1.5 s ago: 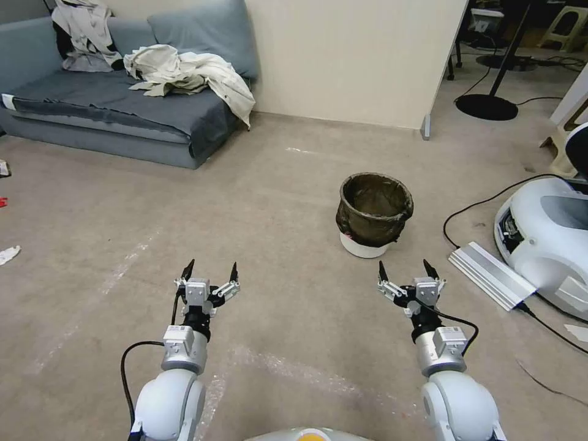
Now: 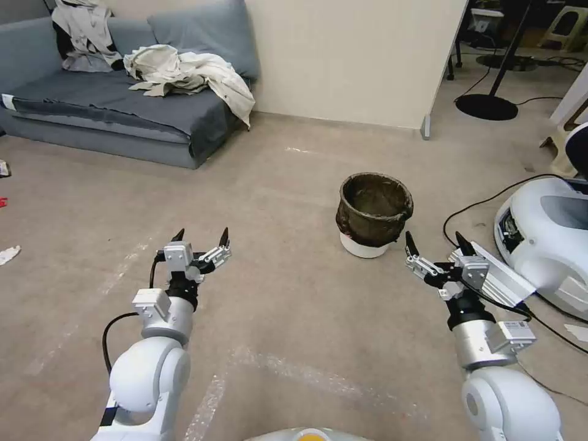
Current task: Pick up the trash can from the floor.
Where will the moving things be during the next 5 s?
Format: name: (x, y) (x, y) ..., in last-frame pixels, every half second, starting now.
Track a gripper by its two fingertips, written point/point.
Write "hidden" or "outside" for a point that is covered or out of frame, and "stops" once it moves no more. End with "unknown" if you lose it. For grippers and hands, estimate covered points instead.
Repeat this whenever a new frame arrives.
trash can with dark liner: (373, 215) (350, 212) (314, 209) (300, 209) (300, 210) (300, 232) (300, 253) (301, 263) stops
robot's left gripper: (184, 230)/(228, 228) (189, 232)/(233, 230) (191, 232)/(234, 231) (191, 230)/(234, 229) (193, 230)/(235, 228) (197, 227)/(238, 226) (198, 227)/(239, 226) (204, 226)/(244, 226) (230, 222)/(267, 224) (244, 234)/(279, 236) (249, 235)/(283, 236)

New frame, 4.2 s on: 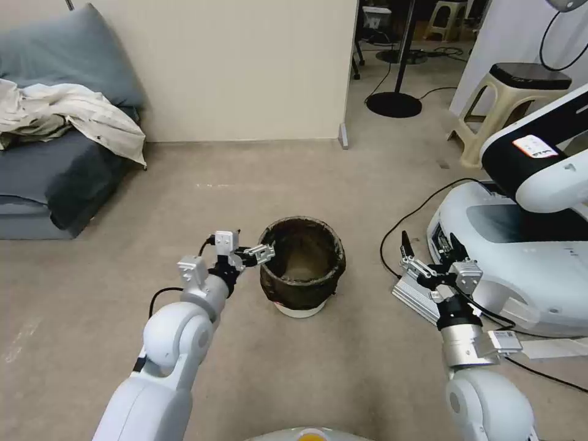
trash can with dark liner: (302, 266) (302, 266) (302, 266) (302, 266) (302, 266) (302, 266) (303, 266) (304, 265) (300, 261) (292, 249) (287, 242)
robot's left gripper: (241, 231)/(278, 233) (245, 234)/(279, 235) (252, 237)/(285, 238) (252, 241)/(284, 242) (257, 243)/(287, 244) (260, 245)/(290, 246) (263, 247)/(286, 248) (265, 247)/(272, 247) (262, 243)/(263, 243) (253, 229)/(253, 229) (247, 226)/(247, 226)

